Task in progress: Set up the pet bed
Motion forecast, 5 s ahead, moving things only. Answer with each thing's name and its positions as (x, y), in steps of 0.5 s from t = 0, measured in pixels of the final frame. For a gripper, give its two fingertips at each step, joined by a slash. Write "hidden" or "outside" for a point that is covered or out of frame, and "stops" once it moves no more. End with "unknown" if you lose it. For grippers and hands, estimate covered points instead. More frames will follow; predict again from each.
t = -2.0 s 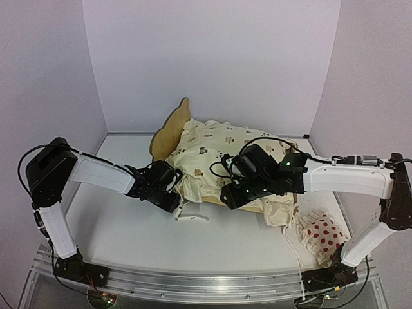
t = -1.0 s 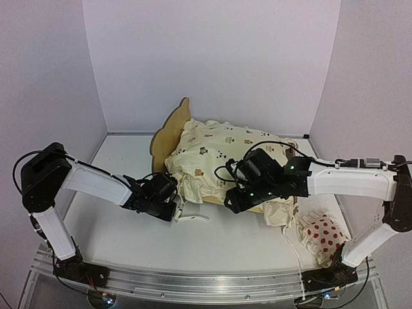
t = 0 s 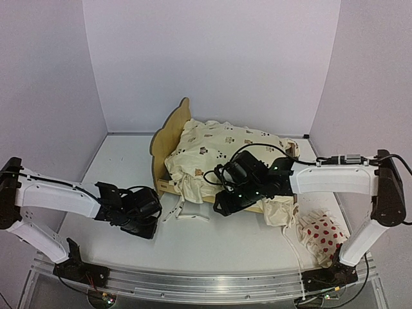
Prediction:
wooden pet bed frame: (220, 167) (220, 167) (220, 167) (220, 167) (220, 164) (219, 159) (219, 154) stops
cream bear-print mattress with ties: (232, 166) (232, 166) (232, 166) (232, 166) (231, 163) (227, 157) (225, 153) stops
robot's left gripper: (146, 229)/(153, 231) (159, 217)/(173, 223) (162, 217)/(170, 221) (165, 221)/(165, 221) (154, 228)/(154, 228) (153, 235)/(153, 235) (152, 241)/(152, 241) (151, 238)/(151, 238) (148, 235)/(148, 235) (147, 228)/(147, 228) (150, 224)/(150, 224)
robot's right gripper: (215, 209)/(227, 204) (215, 207)/(227, 203) (217, 208)/(229, 204) (215, 209)/(226, 205) (207, 208)/(218, 204) (209, 197)/(219, 194) (211, 199)/(222, 196) (185, 212)/(197, 207) (176, 195)/(185, 193) (172, 187)/(172, 187) (193, 188)/(193, 188)

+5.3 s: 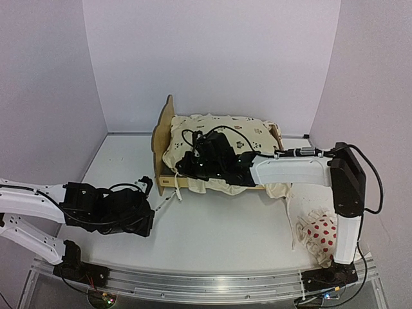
robot's left gripper: (151, 218)/(151, 218) (152, 214)/(152, 214) (163, 214)/(163, 214) (162, 210)/(162, 210) (161, 209)/(161, 209) (161, 209)/(161, 209) (159, 208)/(159, 208) (161, 209)/(161, 209) (174, 224)/(180, 226) (163, 220)/(176, 223) (155, 221)/(165, 223)
robot's right gripper: (178, 166)/(178, 166) (201, 200)/(201, 200) (199, 199)/(199, 199) (177, 195)/(184, 199) (185, 213)/(197, 215) (185, 228)/(188, 228) (158, 224)/(164, 223) (179, 223)/(191, 220) (197, 211)/(210, 208) (192, 199)/(204, 198) (185, 198)/(196, 197)

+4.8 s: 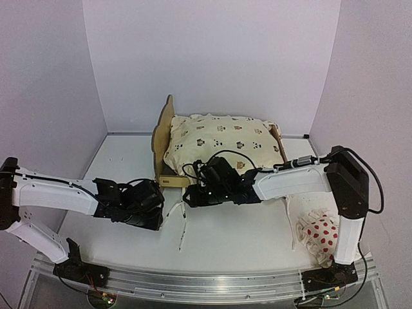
robot's left gripper: (151, 219)/(162, 221) (158, 224)/(167, 226) (159, 227)/(164, 228) (165, 226)/(165, 226) (174, 209)/(174, 209) (183, 195)/(183, 195) (189, 193)/(189, 193) stops
robot's right gripper: (185, 198)/(196, 197) (189, 197)/(200, 197) (190, 195)/(197, 195) (193, 194)/(193, 194) (194, 198)/(194, 198) (194, 199)/(194, 199) (199, 202)/(205, 201) (202, 197)/(206, 196) (192, 197)/(196, 196) (190, 193)/(194, 191) (191, 191)/(192, 191)

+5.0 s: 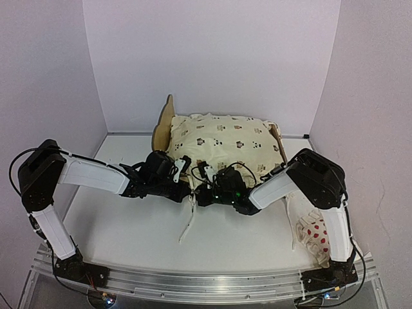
robot's left gripper: (190, 192)/(190, 192) (177, 193)/(190, 197) (178, 221)/(191, 228) (189, 228)/(191, 229) (171, 215)/(171, 215) (155, 189)/(155, 189) (149, 155)/(149, 155) (122, 166)/(122, 166) (109, 166)/(119, 164) (108, 156)/(123, 153) (157, 141)/(178, 145)
robot's right gripper: (191, 191)/(191, 191) (195, 193)/(195, 193) (195, 192)/(195, 192) (196, 193)/(196, 193) (202, 194)/(202, 194) (207, 195)/(207, 195) (208, 195)/(208, 195) (205, 193)/(205, 193) (200, 195)/(205, 196) (205, 214)/(218, 216) (247, 179)/(269, 175)

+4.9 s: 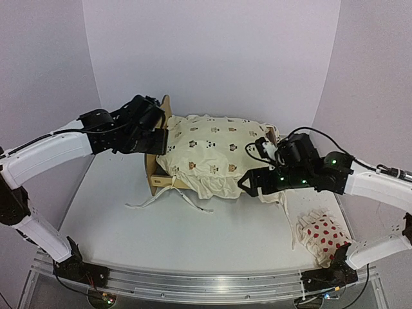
wooden pet bed frame: (213, 156) (213, 156) (213, 156) (213, 156) (212, 156) (201, 159) (185, 172) (178, 180) stops
cream bear-print mattress with ties: (220, 156) (220, 156) (220, 156) (220, 156) (220, 156) (208, 159) (191, 172) (184, 180) (183, 183) (182, 182) (180, 180)
robot's left gripper: (147, 140)/(166, 142) (226, 150)/(252, 167) (255, 172)/(269, 187) (200, 140)/(222, 153) (140, 123)/(166, 128) (135, 127)/(159, 131) (171, 139)/(193, 148) (221, 176)/(237, 192) (241, 186)/(253, 201) (237, 197)/(237, 197) (230, 175)/(230, 175)
robot's right gripper: (240, 184)/(261, 180) (282, 168)/(305, 170) (292, 170)/(308, 178) (276, 154)/(285, 160) (273, 163)/(277, 165) (262, 165)/(265, 166) (248, 176)/(251, 176) (240, 180)/(253, 179) (276, 173)/(292, 175) (275, 186)/(291, 189) (264, 181)/(275, 185)

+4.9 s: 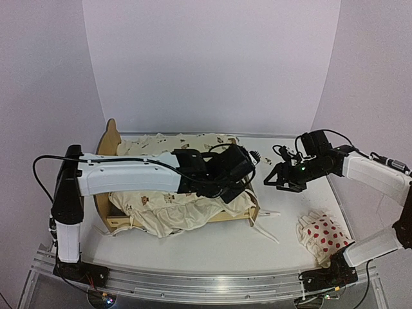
cream bear-print mattress with ties: (181, 181) (176, 175) (171, 173) (169, 172) (166, 171) stops
robot's left gripper: (232, 181)/(232, 181) (222, 162)/(222, 162) (210, 148)/(210, 148) (204, 148)/(204, 148) (194, 146)/(194, 146) (186, 147)/(186, 147) (185, 148)/(185, 148) (185, 148)/(185, 148) (185, 148)/(185, 148) (185, 149)/(186, 149) (186, 151)/(186, 151)
robot's right gripper: (265, 183)/(277, 187) (256, 176)/(263, 180) (250, 181)/(254, 183) (240, 183)/(242, 184) (230, 184)/(230, 184) (217, 181)/(217, 181) (213, 177)/(213, 177) (213, 178)/(213, 178) (218, 180)/(218, 180) (222, 179)/(222, 179) (226, 175)/(226, 175)

